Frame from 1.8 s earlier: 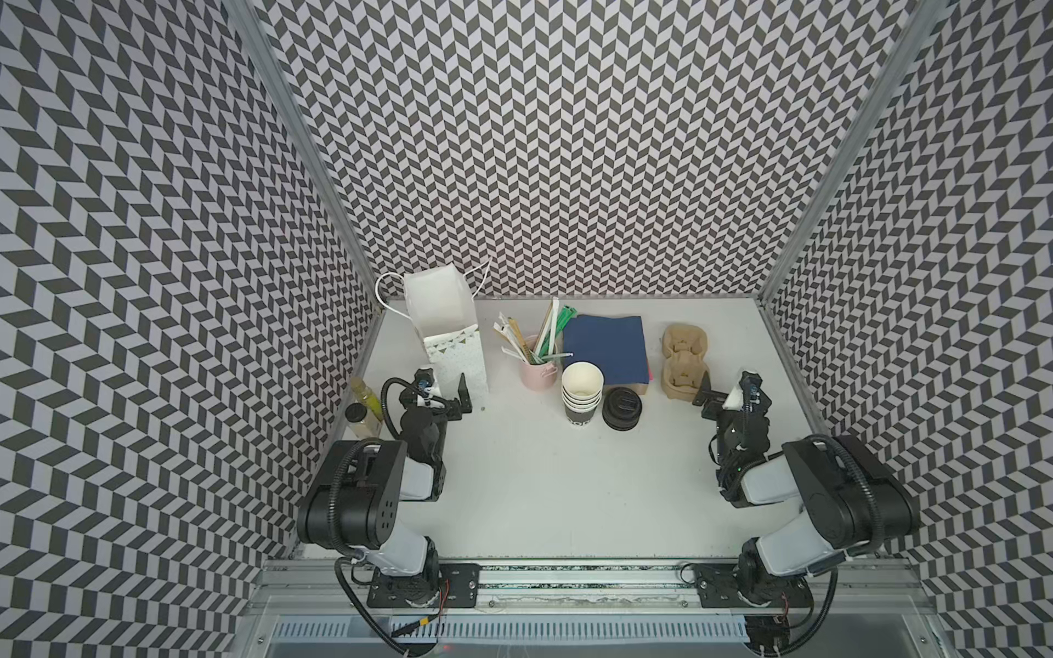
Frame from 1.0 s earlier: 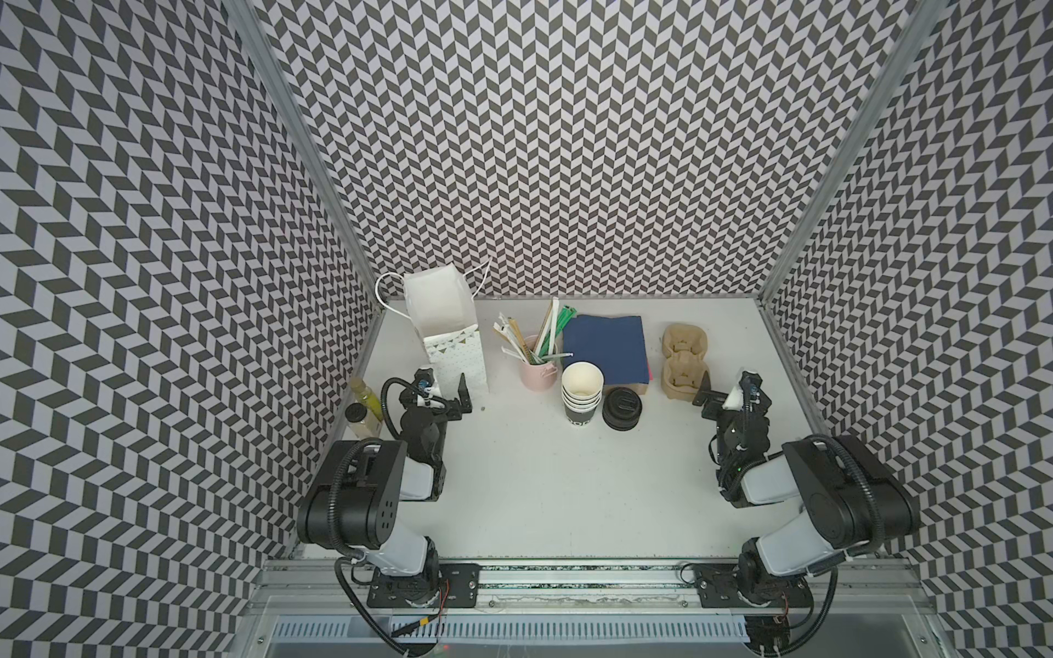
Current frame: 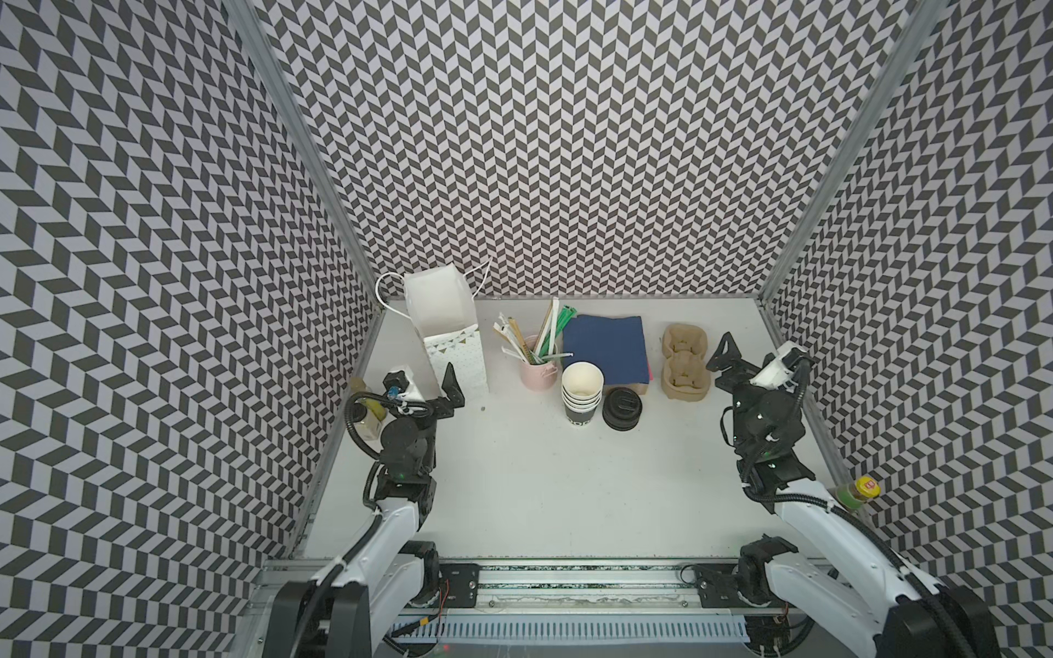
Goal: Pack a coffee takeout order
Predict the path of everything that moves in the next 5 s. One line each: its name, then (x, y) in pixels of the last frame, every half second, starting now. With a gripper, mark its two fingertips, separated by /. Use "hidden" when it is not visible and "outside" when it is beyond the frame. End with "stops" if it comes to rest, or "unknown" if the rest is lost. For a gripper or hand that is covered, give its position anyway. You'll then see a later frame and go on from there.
left gripper: (408, 370)/(451, 364) (397, 382)/(428, 364) (426, 342)/(471, 334) (472, 359)/(505, 349) (518, 376)/(539, 365) (564, 393)/(573, 380) (568, 396)/(579, 385) stops
right gripper: (727, 332)/(770, 350) (721, 322)/(758, 344) (693, 345)/(708, 364) (683, 353)/(693, 372) (674, 360)/(679, 381) (665, 367)/(665, 390) (657, 369)/(656, 393) (645, 373)/(644, 398) (637, 378)/(636, 402) (633, 381)/(632, 405) (629, 383)/(629, 406)

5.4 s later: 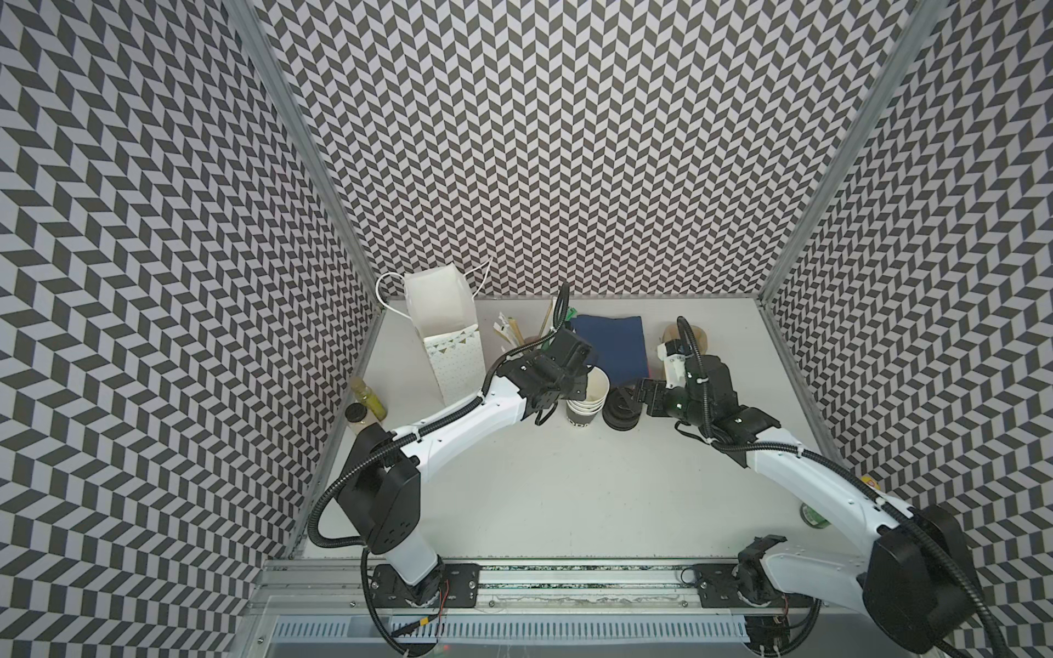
paper coffee cup: (587, 392) (587, 379) (583, 348) (559, 373) (561, 413) (564, 449) (568, 459) stops
left gripper: (574, 395)/(586, 387) (570, 381)/(580, 376) (562, 351)/(571, 346) (535, 374)/(545, 373) (538, 413)/(548, 413) (543, 449)/(553, 448) (548, 459)/(558, 457) (548, 459)/(559, 457) (545, 460)/(557, 452) (540, 456)/(551, 445) (536, 452)/(547, 439)

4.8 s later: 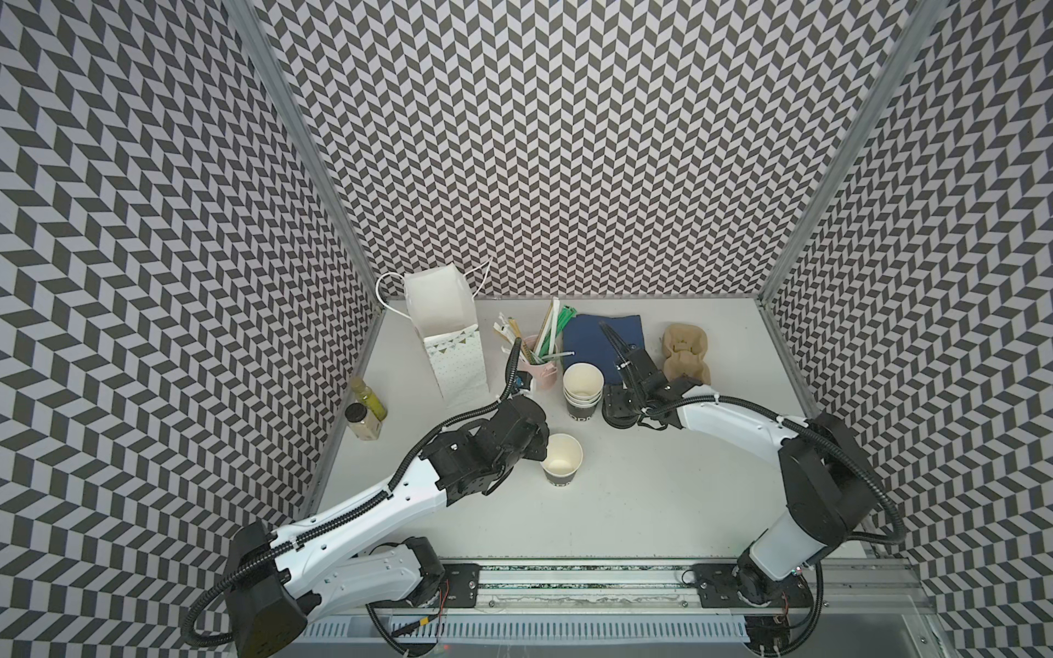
black plastic cup lid: (622, 405) (622, 405) (622, 405) (623, 405) (625, 406) (625, 405) (616, 413) (588, 438) (568, 457) (561, 455) (559, 453)
left gripper: (536, 452)/(548, 439) (535, 451)/(546, 438) (535, 451)/(546, 438) (526, 444)/(537, 422) (514, 431)/(524, 402) (504, 422)/(515, 392) (492, 416)/(504, 385) (486, 416)/(498, 387) stops
right gripper: (614, 392)/(617, 416) (614, 392)/(617, 416) (614, 392)/(617, 416) (615, 393)/(618, 418) (619, 393)/(623, 419) (620, 392)/(625, 419) (612, 399)/(616, 429) (586, 422)/(587, 454) (568, 441)/(563, 473) (561, 439)/(556, 471) (559, 436)/(556, 469)

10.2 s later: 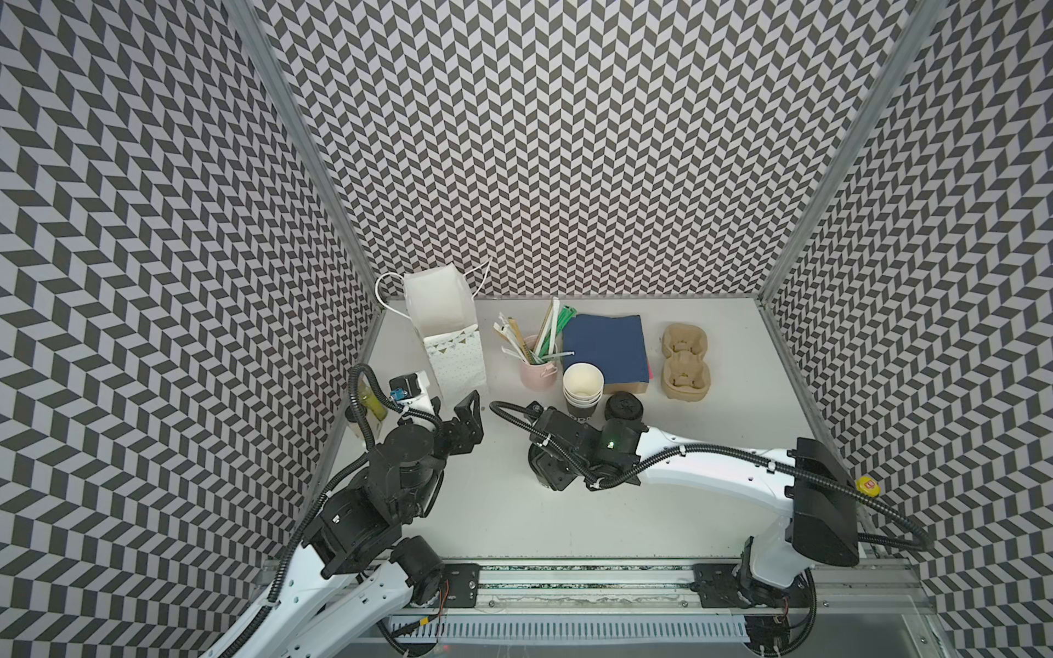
left gripper: (462, 421)/(477, 392) (473, 427)/(487, 397) (508, 458)/(518, 434) (527, 469)/(535, 450) (530, 466)/(537, 446) (528, 465)/(534, 444) (530, 466)/(536, 446) (527, 464)/(534, 443) (520, 459)/(529, 436) (513, 456)/(523, 431) (503, 451)/(514, 427)

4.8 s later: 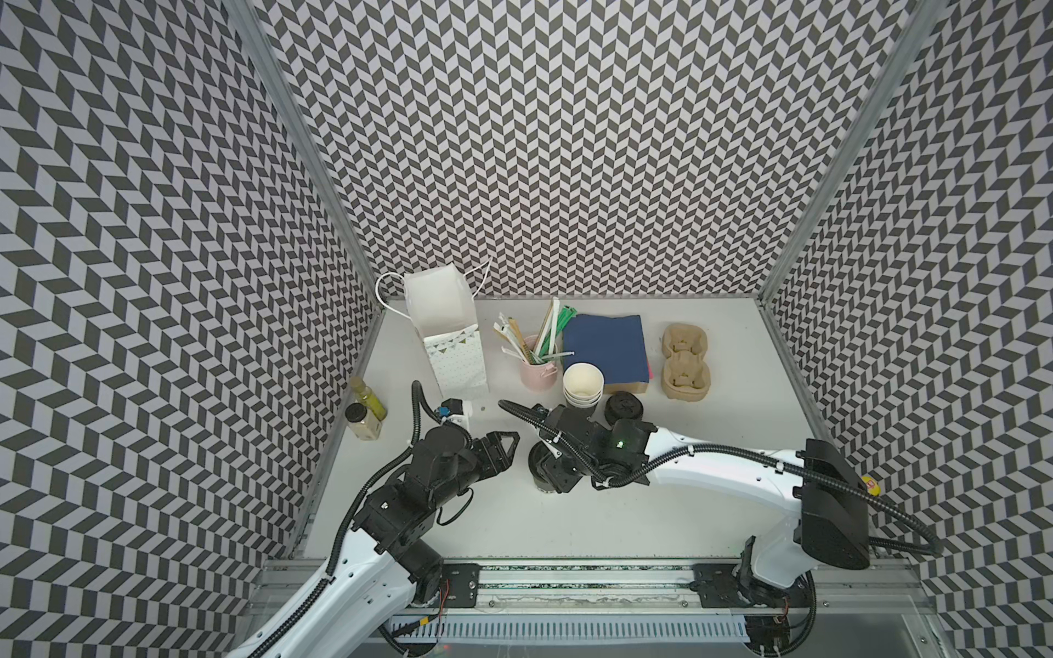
paper coffee cup: (551, 466) (587, 457) (661, 418) (675, 425) stops
black plastic cup lid: (551, 461) (587, 451) (665, 411) (678, 417) stops
left gripper: (507, 457)/(518, 433) (497, 443)/(508, 418) (510, 433)/(520, 408) (518, 426)/(528, 401) (523, 424)/(532, 400) (525, 426)/(535, 403) (524, 423)/(534, 399) (519, 401)/(530, 374) (506, 394)/(518, 369) (490, 392)/(505, 369) (487, 392)/(502, 367)
right gripper: (551, 444)/(551, 477) (586, 434)/(587, 467) (660, 396)/(663, 428) (673, 402)/(677, 433) (674, 404)/(677, 436) (668, 399)/(672, 433) (668, 384)/(671, 417) (679, 351)/(681, 378) (666, 337)/(664, 361) (671, 338)/(670, 360) (676, 339)/(675, 360)

